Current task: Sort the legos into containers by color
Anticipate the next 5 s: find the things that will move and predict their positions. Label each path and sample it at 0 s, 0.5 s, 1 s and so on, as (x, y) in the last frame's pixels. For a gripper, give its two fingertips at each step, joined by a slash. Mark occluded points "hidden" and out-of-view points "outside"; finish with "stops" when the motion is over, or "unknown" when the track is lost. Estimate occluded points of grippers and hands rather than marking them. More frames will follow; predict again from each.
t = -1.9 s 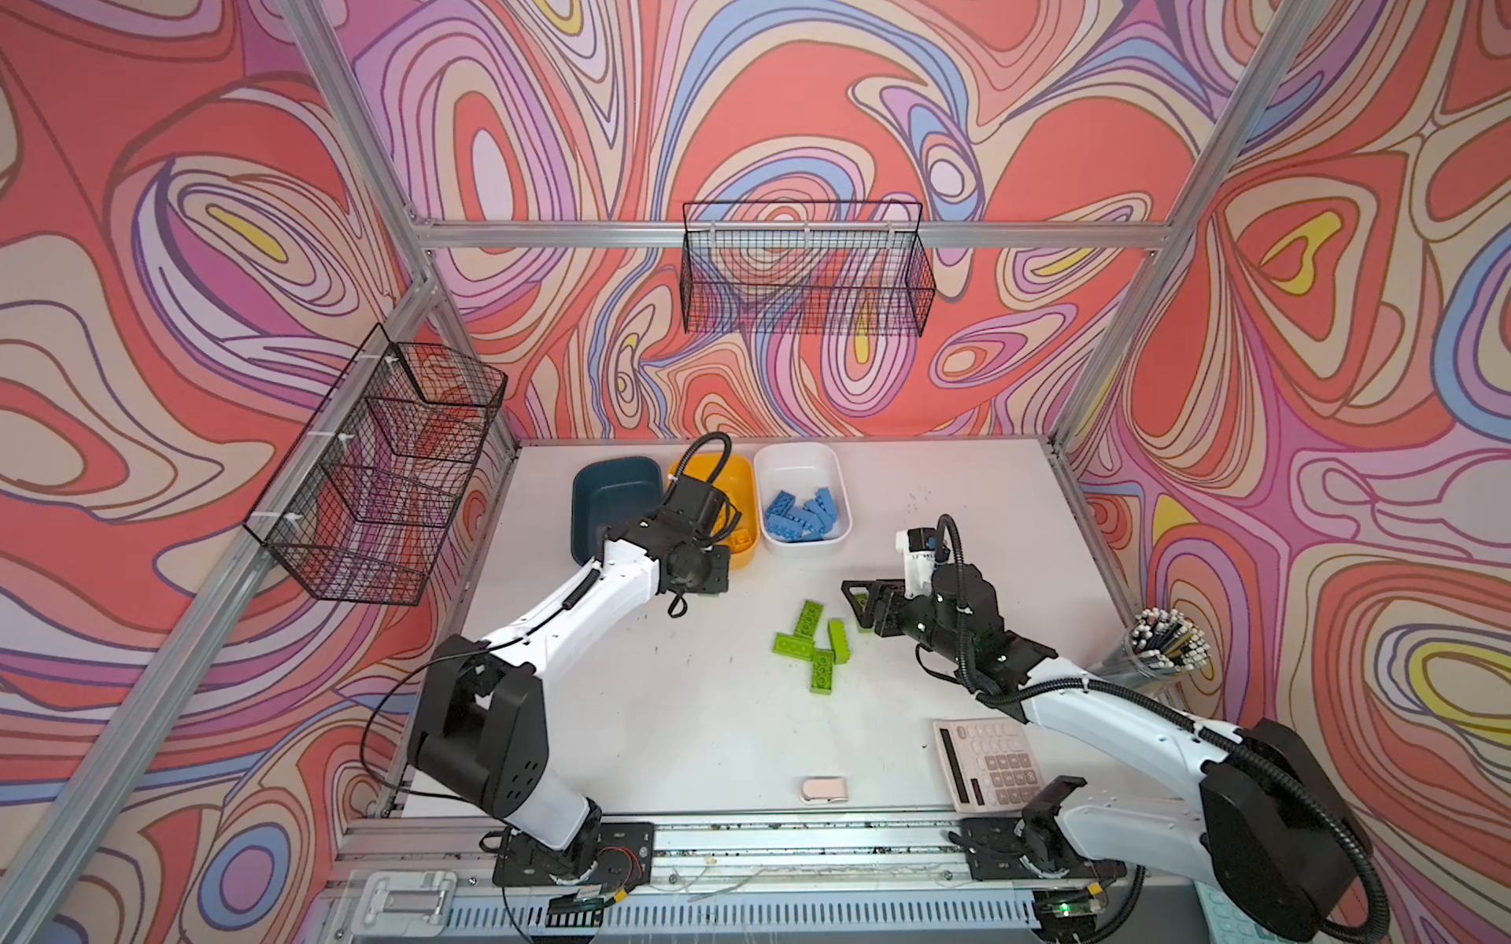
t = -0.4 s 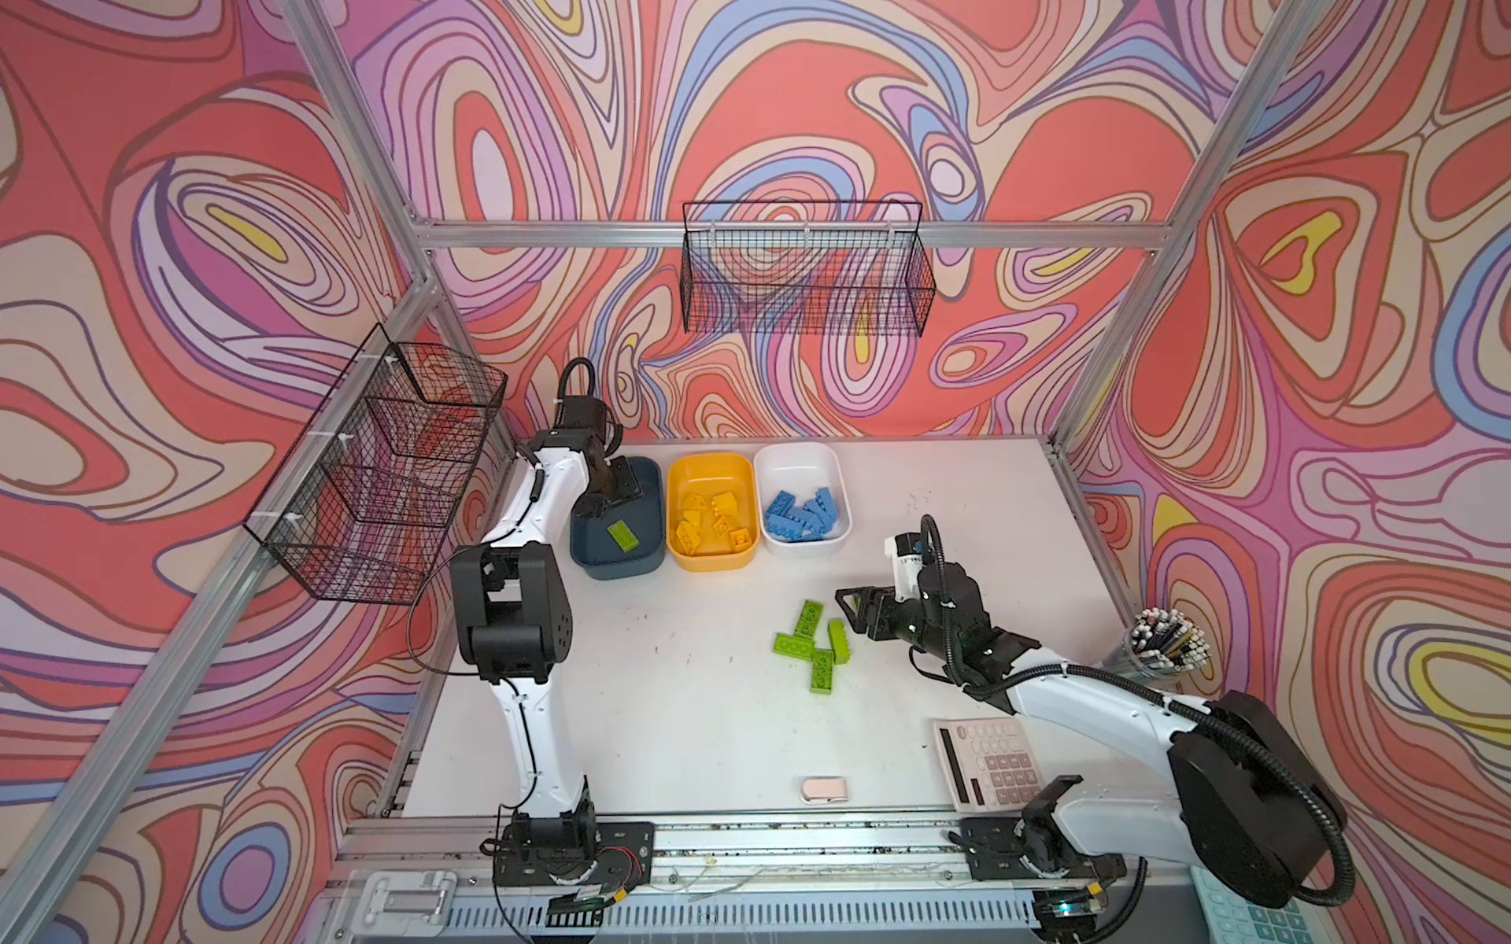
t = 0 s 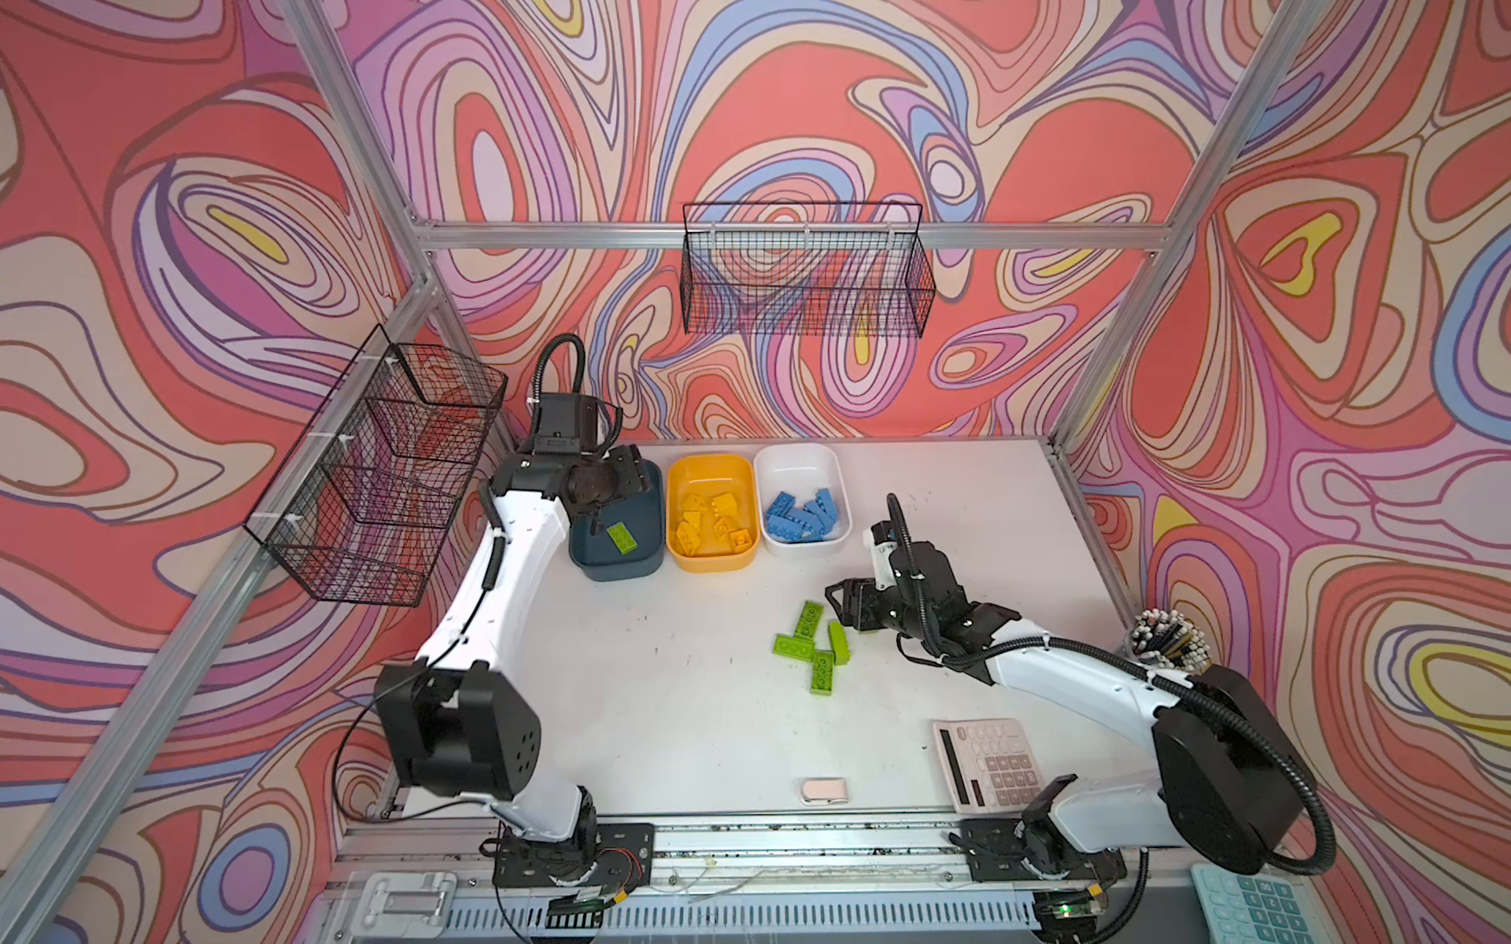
green lego brick: (838, 640) (838, 640) (838, 640) hidden (720, 531) (655, 513) hidden hidden hidden hidden (635, 548)
robot's left gripper: (607, 487)/(645, 472) (612, 546)/(652, 535) (614, 561)/(654, 552) (606, 558)/(647, 550) (592, 551)/(634, 544) (596, 553)/(638, 546) (600, 553)/(641, 547) (604, 554)/(645, 547) (630, 556)/(671, 552) (721, 567)/(761, 574) (774, 589)/(813, 599)
robot's right gripper: (826, 592)/(858, 590) (824, 630)/(850, 626) (833, 633)/(842, 632) (800, 583)/(809, 582) (710, 521)/(719, 519) (649, 501)/(656, 499) (621, 511)/(629, 510) (622, 517)/(646, 513) (720, 480)/(745, 478) (857, 545)/(885, 550) (903, 585)/(936, 596)

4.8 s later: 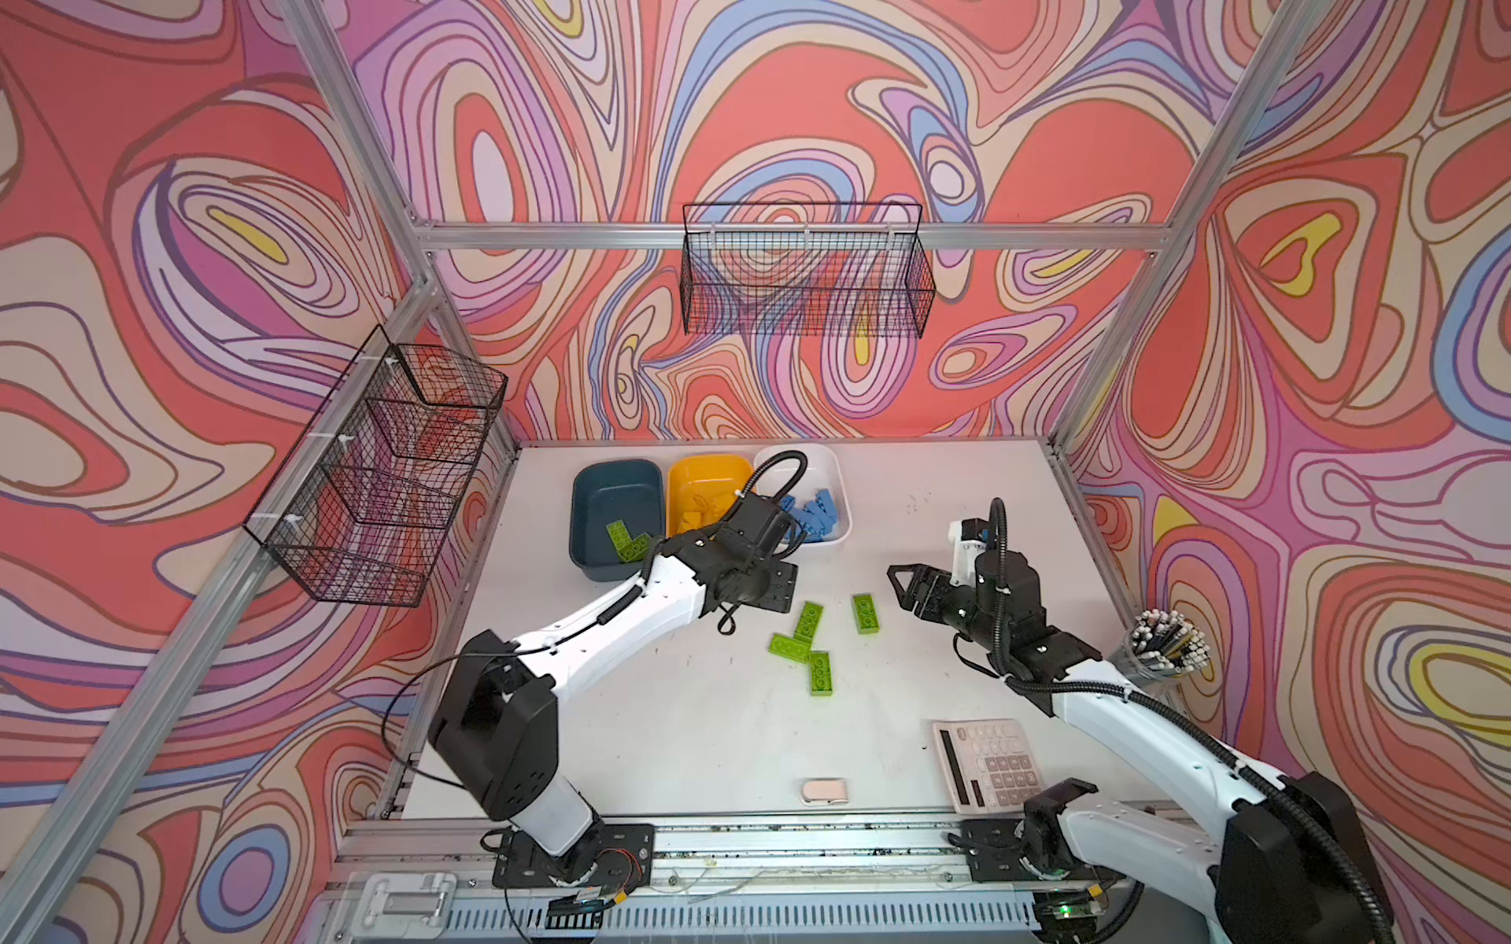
green lego brick: (807, 621) hidden hidden hidden hidden hidden hidden hidden (631, 527) stops
robot's left gripper: (751, 579)/(790, 588) (786, 597)/(823, 607) (789, 614)/(825, 624) (799, 621)/(819, 626) (803, 617)/(818, 621) (770, 552)/(786, 555) (649, 510)/(666, 507) (623, 513)/(638, 509) (615, 519)/(641, 511) (599, 495)/(634, 480) (591, 552)/(628, 537)
robot's right gripper: (890, 569)/(921, 578) (907, 585)/(940, 597) (907, 586)/(939, 598) (907, 588)/(941, 600) (908, 588)/(941, 600) (908, 587)/(941, 600) (907, 588)/(940, 600) (904, 587)/(937, 599) (899, 589)/(932, 599) (886, 599)/(921, 608) (848, 612)/(887, 610)

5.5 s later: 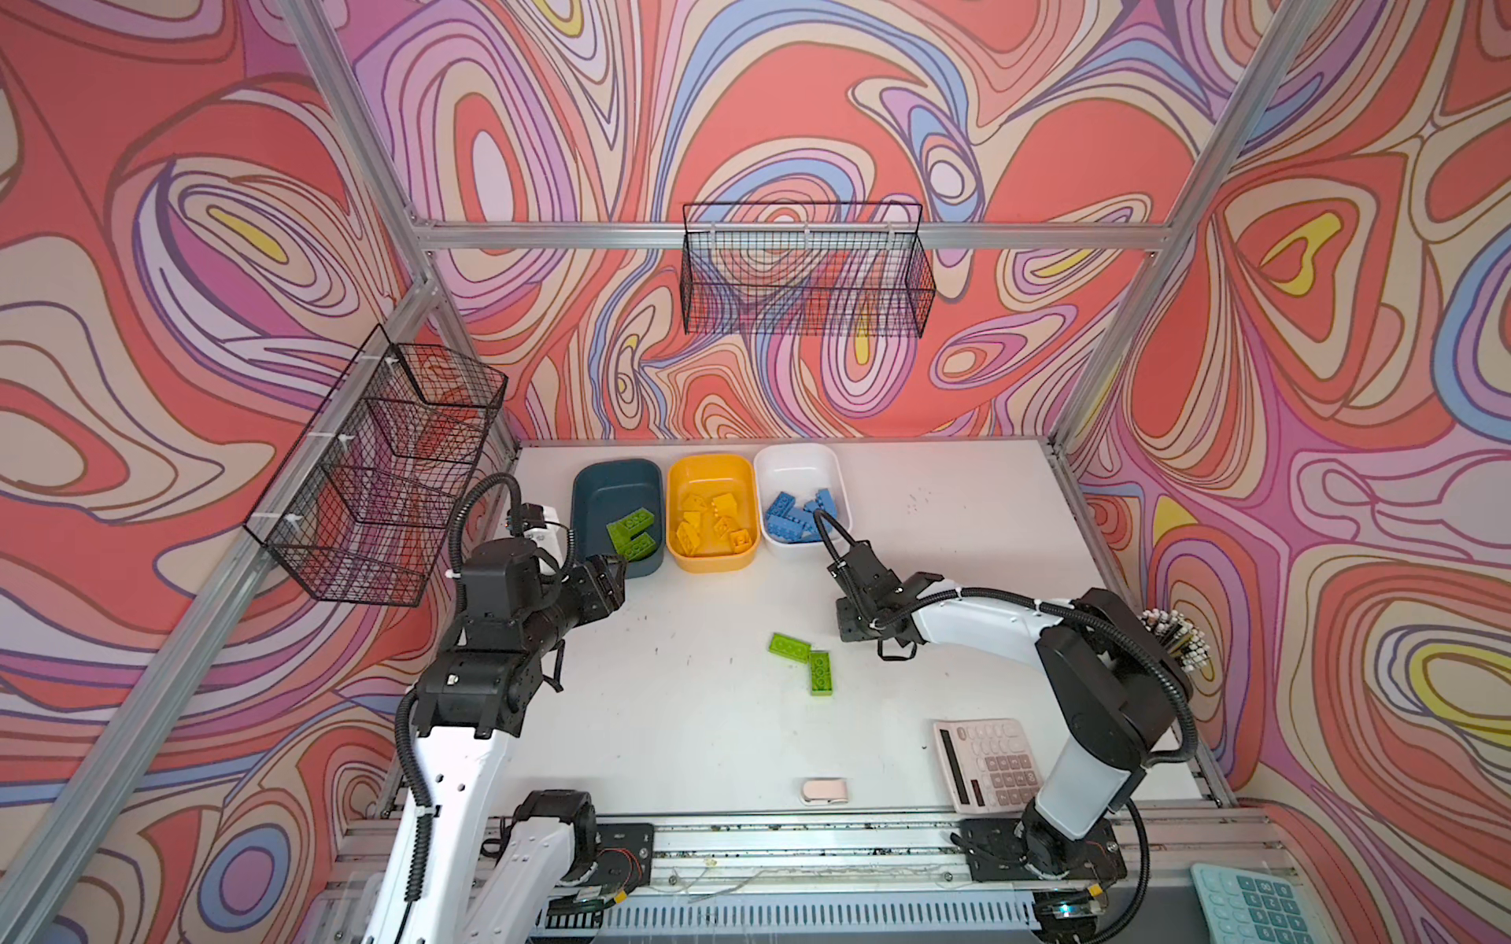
green lego brick: (633, 524) (633, 524) (633, 524) (633, 524) (630, 526) (602, 552) stops
green lego brick: hidden hidden (701, 529) (646, 514) (623, 505) hidden (633, 514) stops
robot's left gripper: (583, 573)/(622, 560) (585, 574)/(623, 561) (584, 574)/(622, 561) (587, 572)/(625, 559) (592, 572)/(630, 560) (596, 571)/(633, 559) (602, 573)/(639, 562) (665, 584)/(708, 585) (710, 622)/(754, 634) (735, 653)/(772, 667) (746, 664)/(784, 679)
robot's right gripper: (852, 619)/(868, 617) (821, 611)/(834, 608) (716, 544)/(728, 541) (646, 520)/(656, 518) (622, 513)/(632, 511) (617, 507)/(643, 503) (667, 484)/(697, 480) (837, 496)/(867, 500) (893, 550)/(920, 562) stops

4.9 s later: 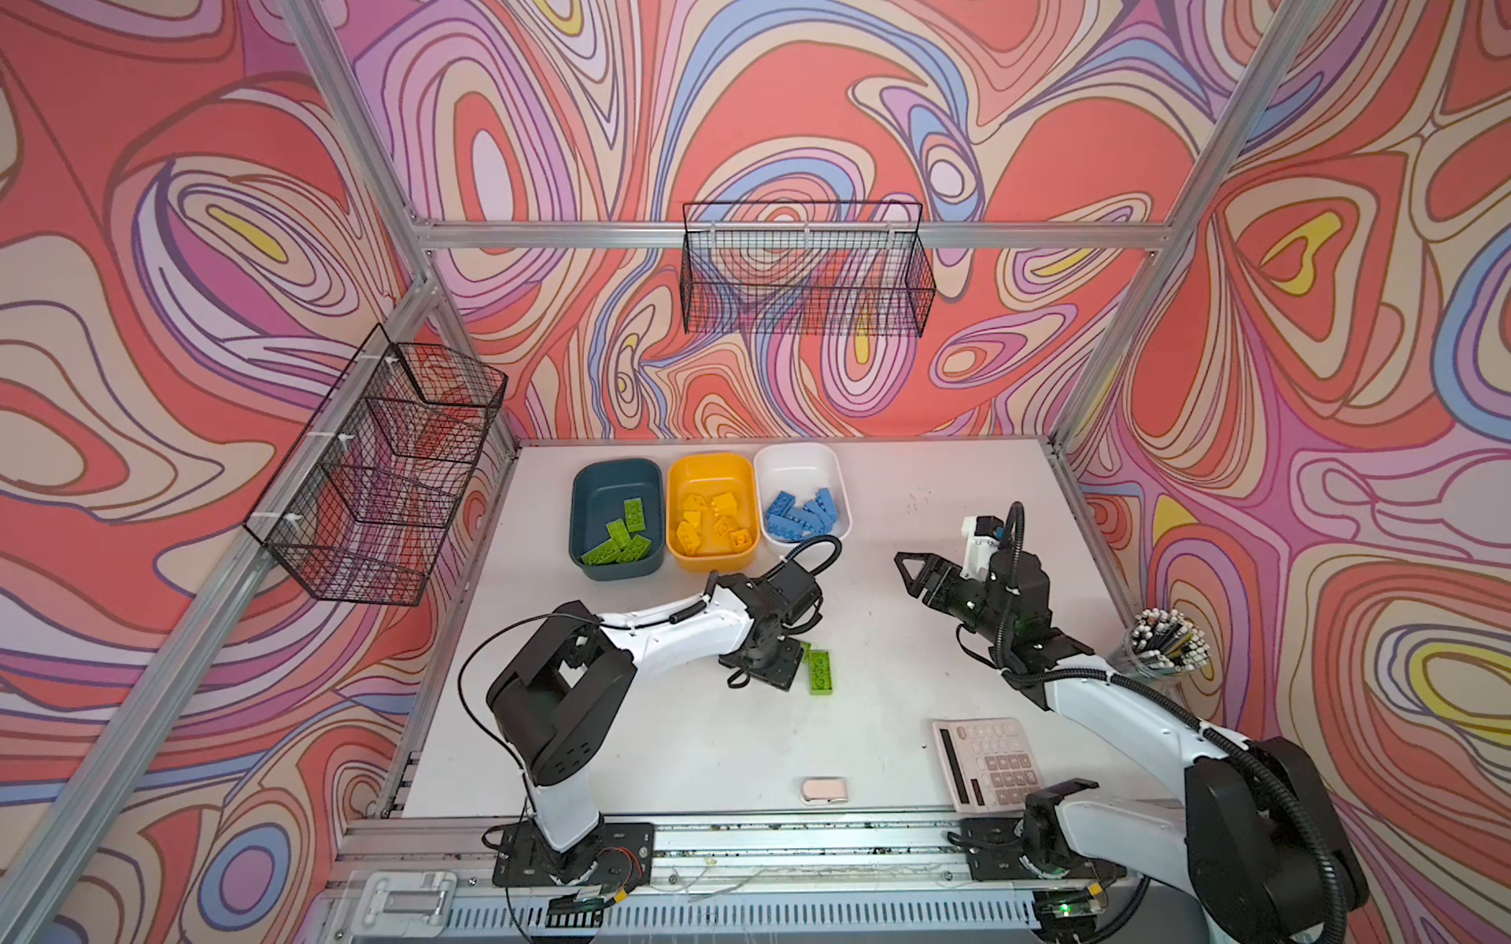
green lego brick: (789, 647) hidden hidden hidden (785, 638) (781, 640) hidden hidden (626, 519) stops
robot's left gripper: (747, 662)/(784, 677) (756, 658)/(792, 674) (773, 628)/(808, 646) (769, 613)/(804, 630) (779, 623)/(798, 631) (777, 630)/(792, 636) (745, 557)/(761, 560) (640, 495)/(656, 493) (619, 501)/(634, 498) (615, 510)/(640, 504) (600, 485)/(634, 474)
robot's right gripper: (898, 556)/(925, 569) (897, 557)/(924, 570) (898, 558)/(925, 570) (898, 560)/(925, 572) (898, 560)/(925, 573) (897, 560)/(924, 573) (896, 560)/(922, 572) (891, 563)/(915, 575) (875, 581)/(898, 596) (867, 584)/(890, 597) (844, 585)/(873, 592)

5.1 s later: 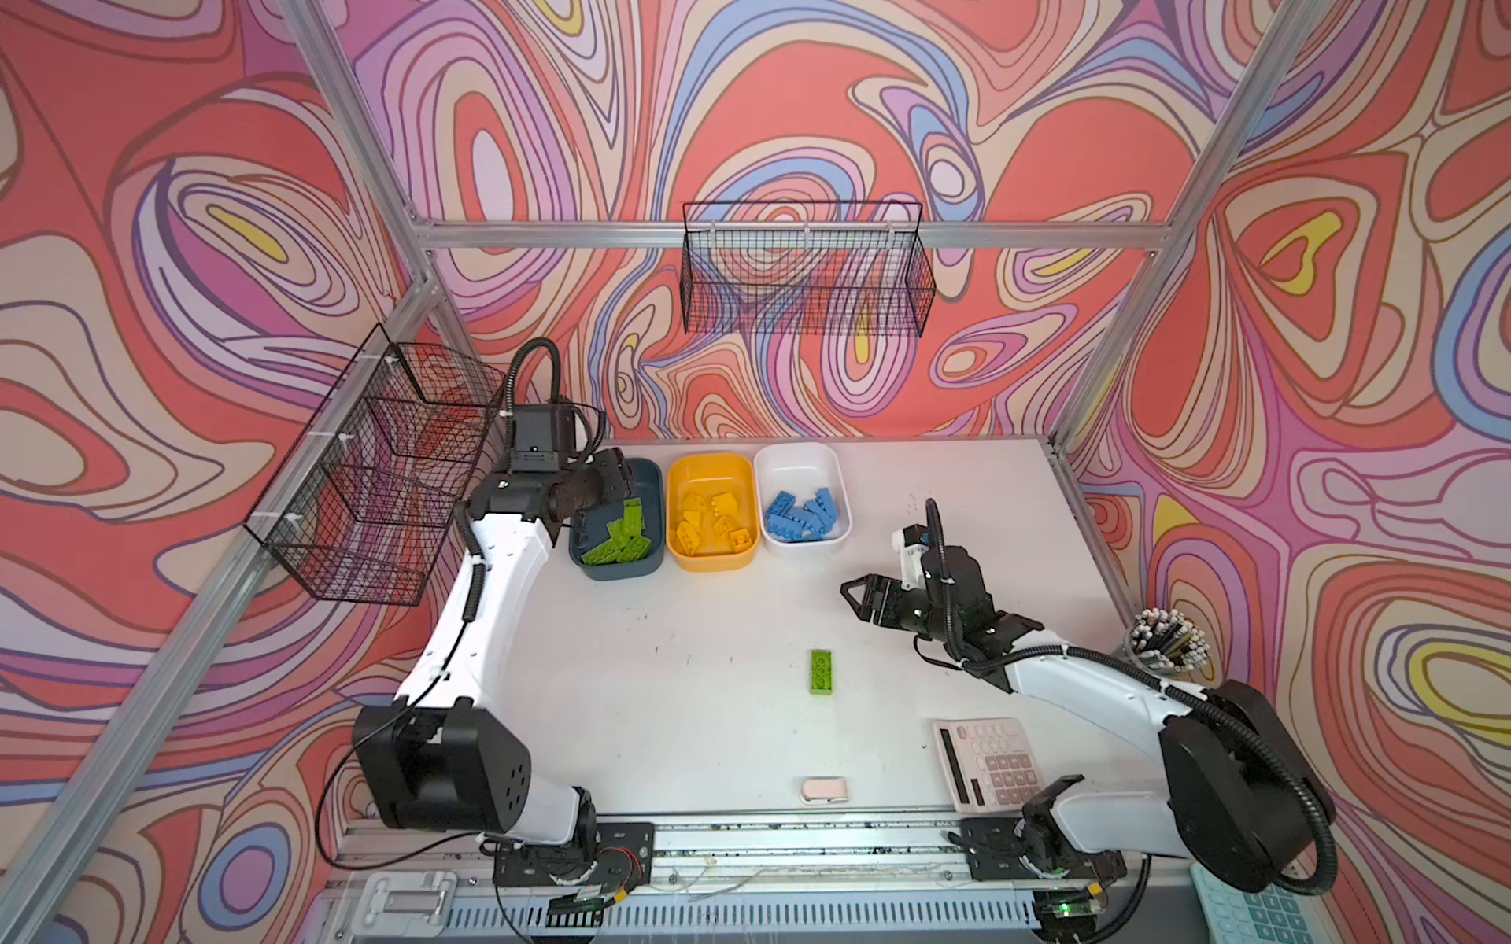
green lego brick: (822, 673) (822, 673) (822, 673) hidden hidden (656, 545) (643, 522) (636, 523) stops
robot's left gripper: (596, 484)/(631, 472) (586, 548)/(626, 533) (585, 570)/(627, 557) (584, 566)/(629, 556) (582, 566)/(627, 556) (579, 567)/(624, 556) (574, 572)/(620, 562) (577, 573)/(624, 564) (578, 573)/(625, 563) (560, 577)/(617, 563) (560, 607)/(625, 591)
robot's right gripper: (842, 589)/(873, 595) (823, 610)/(862, 611) (795, 644)/(836, 640) (803, 671)/(826, 668) (800, 667)/(814, 664) (675, 569)/(689, 565) (644, 519)/(655, 517) (621, 500)/(634, 497) (623, 515)/(654, 508) (729, 482)/(780, 466) (938, 524)/(998, 533)

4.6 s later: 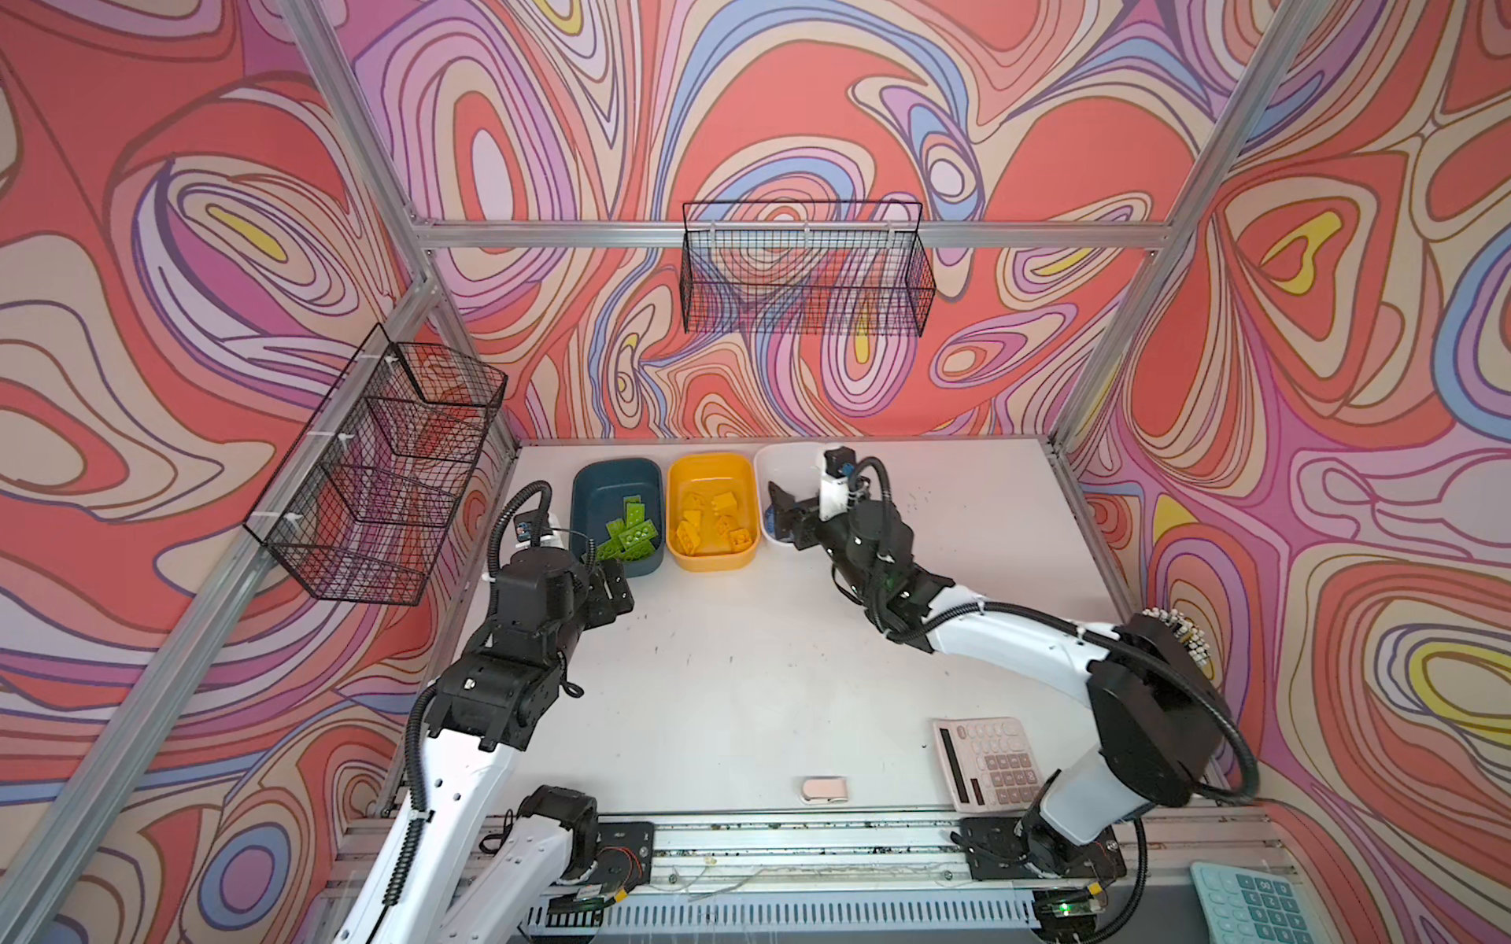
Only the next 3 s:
robot's left gripper: (552, 580)/(617, 563) (564, 606)/(628, 594) (575, 578)/(633, 576) (575, 586)/(632, 582) (570, 560)/(627, 555) stops
robot's right gripper: (768, 485)/(822, 470) (962, 527)/(1020, 541) (975, 549)/(1030, 564) (970, 558)/(1024, 570) (965, 536)/(1020, 547) stops

